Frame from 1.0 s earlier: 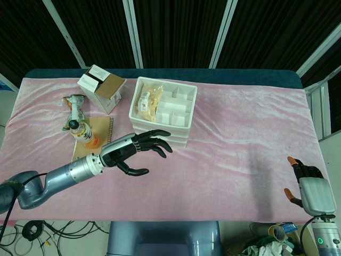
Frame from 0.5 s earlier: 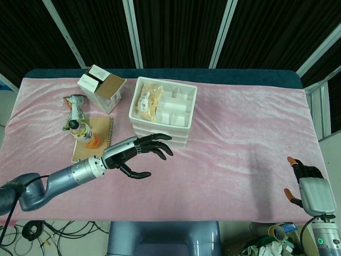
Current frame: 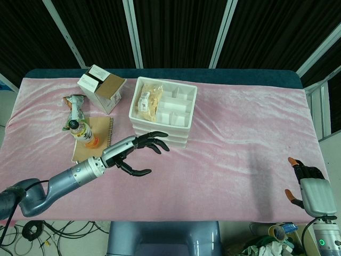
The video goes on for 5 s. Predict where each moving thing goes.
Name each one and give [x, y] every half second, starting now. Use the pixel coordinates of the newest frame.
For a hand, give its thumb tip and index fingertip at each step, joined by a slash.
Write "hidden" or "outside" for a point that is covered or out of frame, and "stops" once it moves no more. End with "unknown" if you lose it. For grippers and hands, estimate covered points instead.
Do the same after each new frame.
clear plastic drawer: [162, 113] [162, 113] [162, 113] [162, 113] [162, 113] [162, 113] [163, 113] [164, 115] [164, 120] [164, 125] [165, 131]
yellow snack bag: [150, 102] [150, 102] [150, 102] [150, 102] [150, 102] [150, 102] [151, 102] [152, 104] [151, 106] [151, 108] [151, 109]
left robot hand: [151, 171]/[168, 135] [147, 168]/[160, 134] [141, 164]/[150, 136] [148, 163]/[157, 136] [154, 157]/[163, 132] [158, 155]/[167, 133] [161, 158]/[170, 133] [163, 160]/[171, 134] [162, 167]/[172, 140] [161, 173]/[173, 146] [161, 179]/[173, 152]

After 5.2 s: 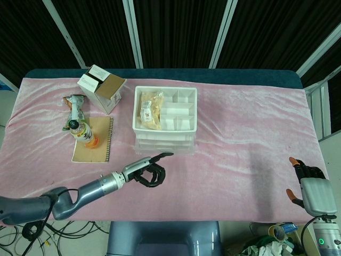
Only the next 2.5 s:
clear plastic drawer: [165, 133] [166, 140] stops
left robot hand: [160, 181]/[173, 154] [160, 190]/[174, 163] [155, 197]/[171, 170] [126, 194]/[142, 167] [73, 185]/[80, 154] [42, 183]/[38, 149]

